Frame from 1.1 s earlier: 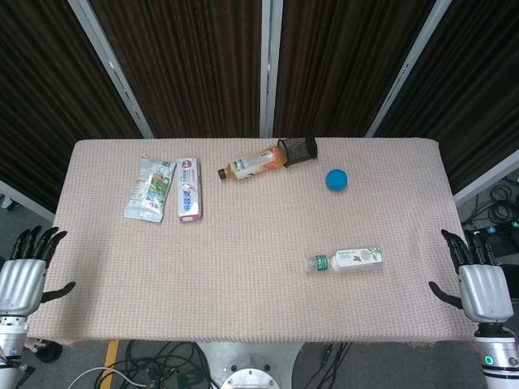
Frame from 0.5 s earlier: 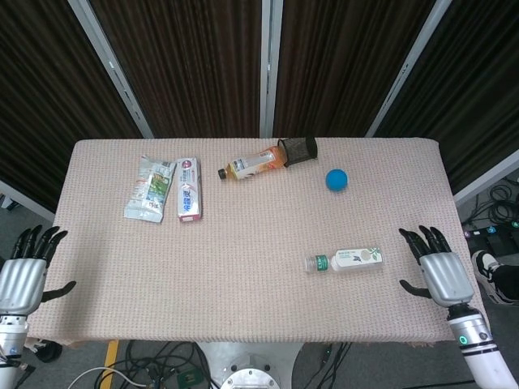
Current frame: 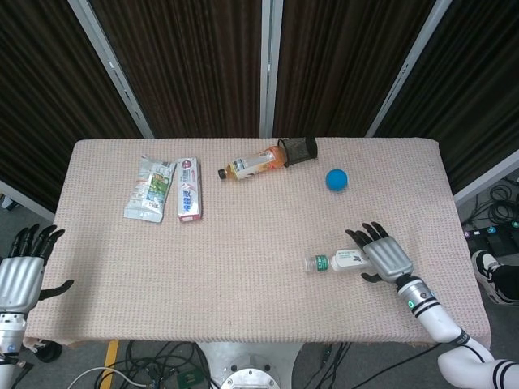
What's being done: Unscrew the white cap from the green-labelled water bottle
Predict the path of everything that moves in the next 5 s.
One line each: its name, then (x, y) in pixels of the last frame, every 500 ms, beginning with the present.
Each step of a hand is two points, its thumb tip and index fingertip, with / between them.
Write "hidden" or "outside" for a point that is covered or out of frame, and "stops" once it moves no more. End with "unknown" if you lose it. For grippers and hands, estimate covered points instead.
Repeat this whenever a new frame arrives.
green-labelled water bottle: (345, 260) (337, 258) (286, 245) (251, 244) (247, 242) stops
white bottle cap: (307, 264) (300, 262) (248, 246) (212, 245) (208, 242) stops
left robot hand: (73, 281)/(64, 231) (83, 274)/(78, 223) (139, 258)/(146, 207) (186, 259)/(197, 209) (204, 253)/(215, 203) (212, 254)/(223, 202) (210, 258)/(222, 207) (212, 254)/(225, 203) (209, 257)/(221, 206) (208, 255)/(220, 203) (209, 257)/(222, 209)
right robot hand: (362, 275)/(346, 231) (349, 267)/(341, 242) (299, 255)/(292, 230) (261, 257)/(254, 230) stops

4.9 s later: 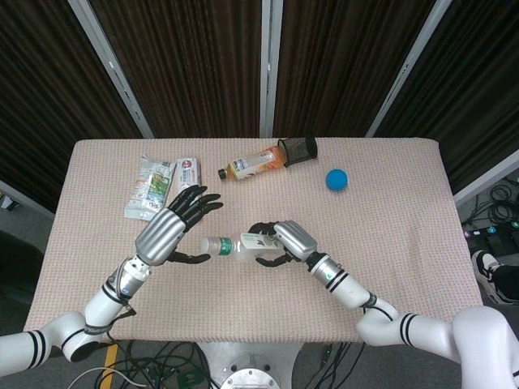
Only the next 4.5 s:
green-labelled water bottle: (245, 245) (252, 245) (251, 246) (251, 244) (251, 243) (254, 242) (279, 240) (291, 236) (285, 231) (285, 231)
white bottle cap: (205, 245) (212, 243) (211, 245) (211, 242) (210, 241) (207, 240) (187, 235) (177, 245) stops
left robot hand: (210, 256)/(223, 204) (204, 263)/(216, 229) (209, 254)/(220, 229) (211, 252)/(221, 230) (212, 252)/(220, 233) (209, 249)/(217, 232) (186, 245)/(194, 228) (172, 254)/(182, 230) (152, 251)/(162, 209) (107, 243)/(107, 198)
right robot hand: (256, 259)/(249, 231) (263, 259)/(255, 231) (261, 259)/(254, 232) (260, 258)/(254, 230) (260, 257)/(253, 230) (265, 257)/(258, 229) (291, 251)/(283, 225) (306, 245)/(295, 220) (308, 242)/(296, 212) (341, 235)/(332, 192)

